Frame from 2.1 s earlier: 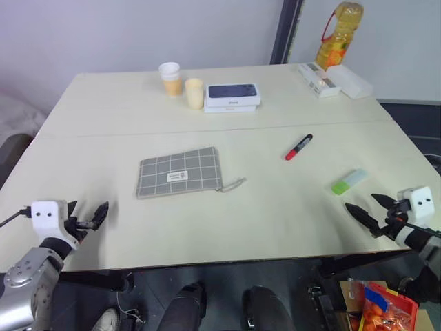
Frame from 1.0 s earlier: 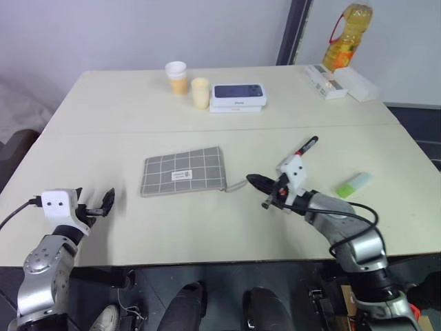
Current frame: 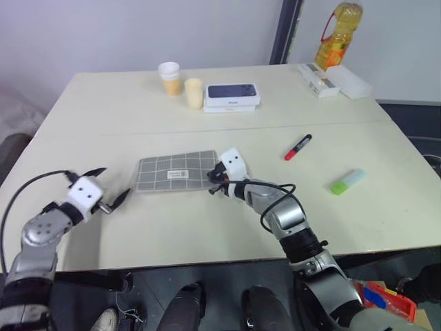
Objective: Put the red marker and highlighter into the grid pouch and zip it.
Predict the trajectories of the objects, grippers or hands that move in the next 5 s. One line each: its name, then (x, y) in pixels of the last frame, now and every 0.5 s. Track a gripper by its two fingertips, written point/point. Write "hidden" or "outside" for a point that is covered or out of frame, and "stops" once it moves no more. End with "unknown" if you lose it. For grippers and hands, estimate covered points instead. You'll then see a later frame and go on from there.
gray grid pouch: (176, 172) (174, 171) (179, 167) (191, 161) (205, 154) (212, 152) (217, 153) (221, 153) (212, 150) (201, 148) (200, 145)
left gripper: (107, 168)/(130, 188) (143, 165)/(147, 189) (158, 174)/(156, 183) (168, 174)/(167, 181) (183, 168)/(185, 174) (189, 166)/(191, 172) (192, 165)/(194, 171) (195, 164)/(198, 169) (188, 161)/(191, 166) (180, 159)/(182, 164) (179, 157)/(182, 162)
right gripper: (208, 172)/(207, 175) (206, 172)/(205, 175) (221, 163)/(215, 169) (249, 146)/(235, 158) (243, 157)/(229, 165) (235, 159)/(233, 161) (223, 165)/(215, 175) (211, 171)/(198, 188) (259, 154)/(239, 165) (304, 142)/(284, 142) (295, 136)/(288, 139)

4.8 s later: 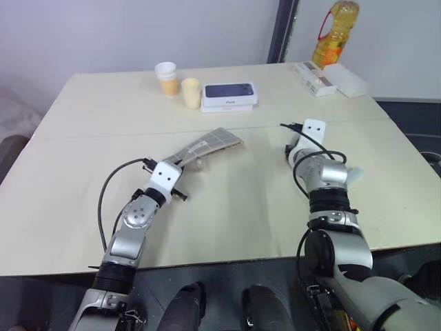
gray grid pouch: (203, 148) (197, 141) (205, 142) (210, 143) (214, 146) (220, 157) (223, 154) (225, 151) (229, 147) stops
red and black marker: hidden (285, 124) (259, 140) (243, 150) (244, 153) (243, 163) hidden hidden hidden hidden hidden
green highlighter: (346, 180) hidden hidden (347, 181) (347, 181) hidden hidden (349, 183) (353, 184) (319, 175) (286, 166)
left gripper: (182, 159)/(185, 165) (176, 154)/(179, 159) (180, 153)/(183, 159) (183, 154)/(187, 159) (188, 157)/(191, 163) (197, 167)/(199, 172) (199, 162)/(200, 167) (200, 157)/(201, 163) (209, 155)/(210, 161) stops
right gripper: (299, 143)/(291, 146) (288, 126)/(283, 128) (266, 141)/(262, 146) (253, 151)/(250, 158) (252, 153)/(250, 160) (245, 157)/(243, 165) (251, 144)/(243, 166) (279, 132)/(262, 159) (361, 177)/(340, 179) (328, 171)/(314, 175) (295, 165)/(287, 172)

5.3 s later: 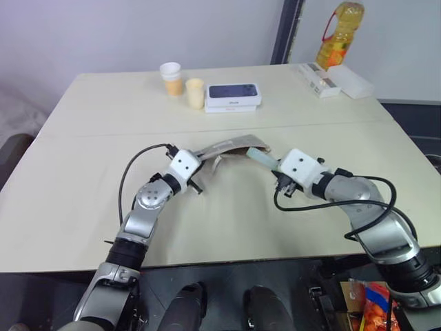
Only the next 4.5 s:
gray grid pouch: (232, 148) (234, 159) (240, 160) (249, 153) (261, 145) (263, 146) (261, 141) (245, 150) (228, 159) (221, 163)
green highlighter: (266, 160) (259, 169) (253, 167) (256, 154) (266, 142) hidden hidden hidden hidden hidden
left gripper: (205, 154)/(207, 159) (215, 163)/(215, 168) (217, 162)/(219, 168) (222, 157)/(224, 161) (233, 152)/(233, 154) (235, 153)/(235, 156) (234, 151)/(234, 154) (209, 159)/(216, 165) (184, 167)/(199, 176) (163, 177)/(182, 185)
right gripper: (275, 161)/(271, 170) (267, 164)/(265, 174) (267, 146)/(262, 166) (263, 147)/(252, 170) (252, 165)/(237, 178) (247, 157)/(235, 163) (243, 152)/(240, 154) (264, 161)/(256, 167) (286, 170)/(272, 180) (297, 177)/(282, 189)

